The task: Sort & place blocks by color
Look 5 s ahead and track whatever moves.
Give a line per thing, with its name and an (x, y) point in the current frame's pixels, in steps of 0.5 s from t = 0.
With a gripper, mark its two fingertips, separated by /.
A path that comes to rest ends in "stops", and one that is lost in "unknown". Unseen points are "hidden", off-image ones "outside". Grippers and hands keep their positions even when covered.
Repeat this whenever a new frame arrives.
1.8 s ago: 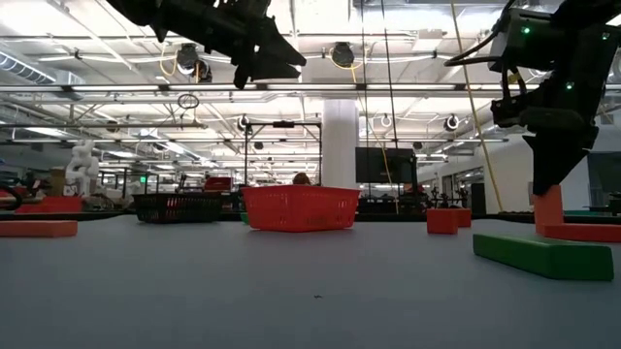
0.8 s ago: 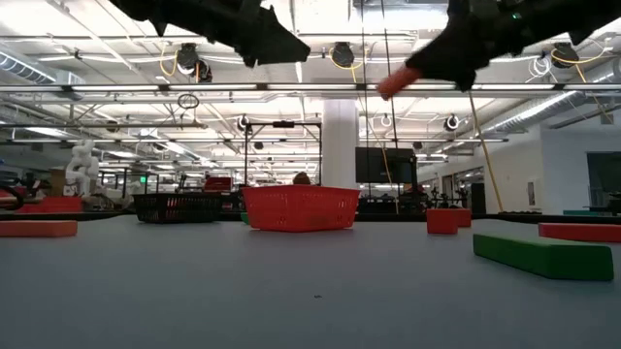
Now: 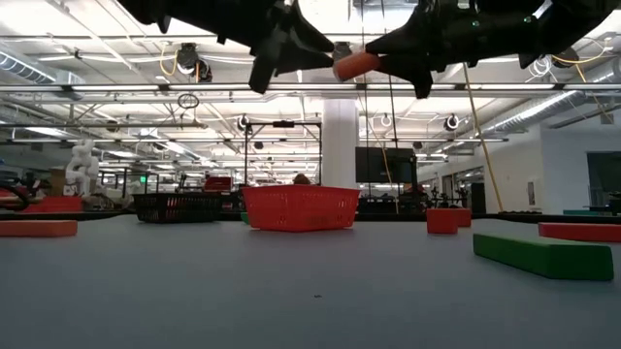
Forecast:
orange cylinder block: (357, 65) (358, 72) (356, 57) (351, 57) (349, 57) (349, 57) (349, 57) (373, 90) (412, 146) (451, 201) (461, 223)
red cube block: (442, 221) (442, 221) (442, 221) (442, 221) (442, 221) (442, 221) (442, 221) (458, 221) (485, 222) (511, 223) (522, 223)
robot's left gripper: (334, 48)/(334, 62) (332, 43)/(336, 59) (328, 41)/(337, 62) (341, 47)/(351, 67) (342, 48)/(349, 60) (343, 51)/(348, 60) (342, 51)/(348, 60) (340, 52)/(344, 60) (335, 55)/(338, 61) (330, 63)/(330, 65) (335, 69)/(336, 72)
robot's right gripper: (367, 50)/(367, 62) (367, 59)/(369, 69) (365, 43)/(367, 54) (359, 43)/(360, 54) (359, 44)/(361, 55) (359, 44)/(361, 55) (359, 42)/(360, 54) (359, 41)/(360, 54) (359, 39)/(360, 52) (359, 40)/(360, 53) (405, 107)/(407, 117)

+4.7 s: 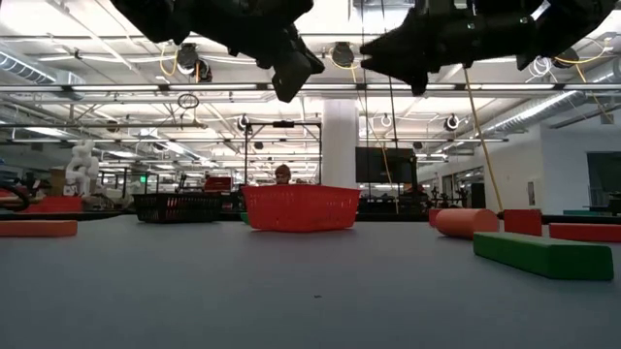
orange cylinder block: (467, 223) (457, 224) (453, 224) (447, 224) (434, 222) (418, 209) (398, 177) (372, 102) (354, 61) (351, 47) (349, 47)
robot's left gripper: (323, 63)/(325, 66) (353, 67)/(353, 67) (341, 80)/(346, 77) (335, 89)/(342, 82) (336, 85)/(342, 77) (334, 87)/(340, 80) (333, 85)/(337, 81) (344, 46)/(343, 50) (345, 48)/(345, 50) (350, 50)/(350, 47) (351, 48)/(352, 44)
robot's right gripper: (362, 54)/(363, 66) (439, 105)/(435, 117) (462, 159)/(456, 166) (451, 186)/(450, 204) (425, 213)/(434, 220) (449, 229)/(452, 227) (396, 164)/(397, 165) (377, 94)/(379, 100) (361, 79)/(360, 85) (355, 58)/(354, 66) (355, 59)/(354, 68)

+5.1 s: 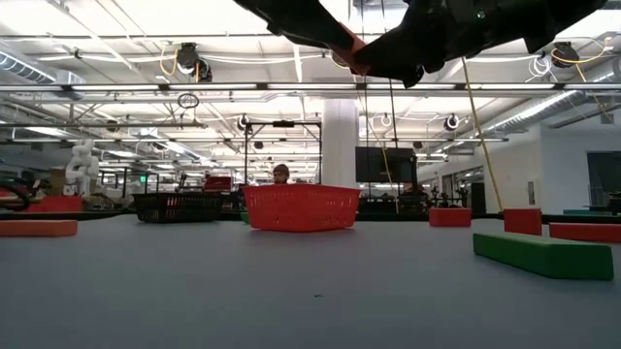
orange cylinder block: (349, 47) (338, 63) (314, 89) (244, 132) (214, 151) (196, 170) hidden hidden hidden hidden hidden
robot's left gripper: (353, 46)/(352, 42) (351, 50)/(353, 46) (314, 84)/(318, 88) (243, 126)/(248, 133) (208, 145)/(214, 152) (192, 146)/(204, 150) (199, 146)/(210, 147) (241, 143)/(245, 143) (251, 168)/(252, 167) (252, 196)/(248, 197) (253, 210)/(249, 214)
robot's right gripper: (355, 59)/(354, 68) (354, 58)/(353, 69) (372, 114)/(373, 116) (374, 116)/(375, 119) (374, 116)/(375, 119) (373, 114)/(374, 118) (372, 112)/(374, 117) (369, 107)/(372, 113) (360, 90)/(363, 96) stops

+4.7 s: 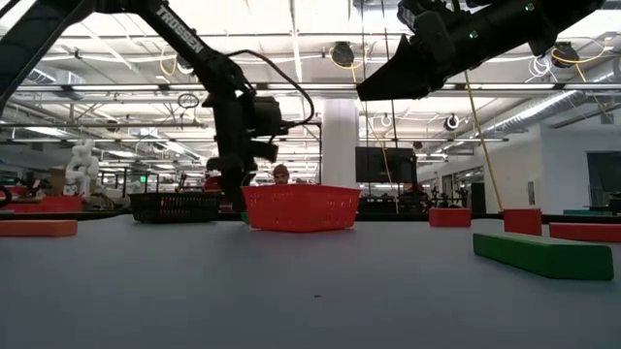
green cylinder block: (249, 217) hidden hidden hidden hidden hidden (283, 155) (288, 160) hidden hidden hidden
robot's left gripper: (245, 211)/(240, 212) (252, 212)/(247, 216) (266, 211)/(260, 215) (264, 225)/(258, 230) (268, 223)/(264, 226) (263, 190)/(260, 193) (290, 157)/(285, 157) (286, 175)/(277, 178) (283, 137)/(280, 136) (283, 95)/(278, 79) (235, 112)/(233, 99)
robot's right gripper: (360, 90)/(363, 96) (360, 90)/(363, 96) (360, 89)/(362, 95) (360, 89)/(362, 95) (360, 89)/(362, 95) (360, 90)/(363, 96) (362, 95)/(365, 101) (362, 94)/(365, 100) (362, 94)/(365, 101) (363, 91)/(361, 103) (362, 131)/(356, 135)

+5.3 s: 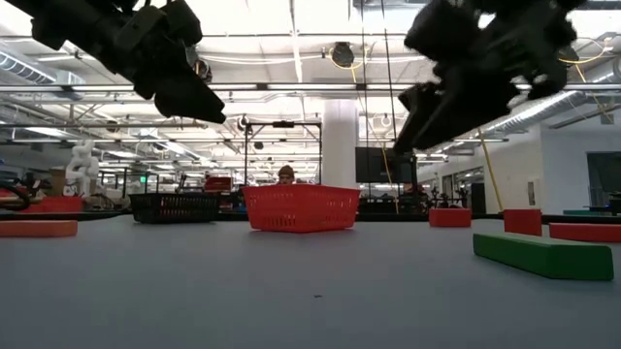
long green block: (542, 256) (542, 256) (542, 256) (542, 255) (542, 255) (520, 241) (410, 176) (322, 124) hidden hidden hidden
robot's left gripper: (225, 119)/(223, 107) (224, 120)/(222, 109) (220, 119)/(219, 103) (214, 118)/(211, 101) (214, 118)/(211, 103) (212, 120)/(209, 105) (216, 116)/(212, 100) (220, 110)/(217, 95) (220, 110)/(217, 95) (217, 109)/(214, 93) (215, 110)/(212, 95)
robot's right gripper: (421, 139)/(402, 145) (495, 93)/(448, 104) (563, 164)/(460, 154) (603, 240)/(478, 213) (570, 235)/(472, 216) (580, 248)/(527, 242) (386, 129)/(372, 124) (322, 127)/(321, 124) (311, 107)/(312, 107) (315, 115)/(320, 118) (420, 155)/(420, 161)

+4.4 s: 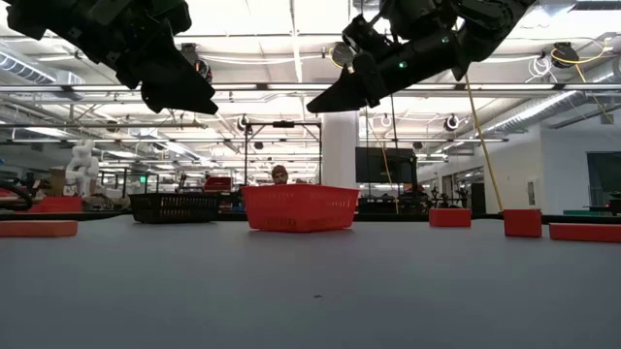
red cube block: (522, 223) (522, 223) (522, 223) (522, 223) (522, 223) (509, 221) (425, 157) (301, 52) (289, 41) (289, 38) (289, 32)
robot's left gripper: (217, 109)/(214, 93) (215, 110)/(212, 95) (217, 109)/(214, 94) (217, 109)/(214, 94) (217, 109)/(214, 94) (216, 110)/(214, 95) (239, 48)/(232, 37) (247, 21)/(246, 30) (262, 38)/(266, 63) (268, 20)/(273, 42) (304, 24)/(313, 51)
robot's right gripper: (311, 109)/(315, 111) (391, 154)/(392, 158) (468, 152)/(469, 160) (505, 188)/(506, 186) (523, 208)/(523, 202) (531, 226)/(531, 221) (372, 99)/(374, 110) (301, 46)/(303, 63) (290, 37)/(291, 56) (290, 34)/(291, 53) (290, 27)/(290, 47)

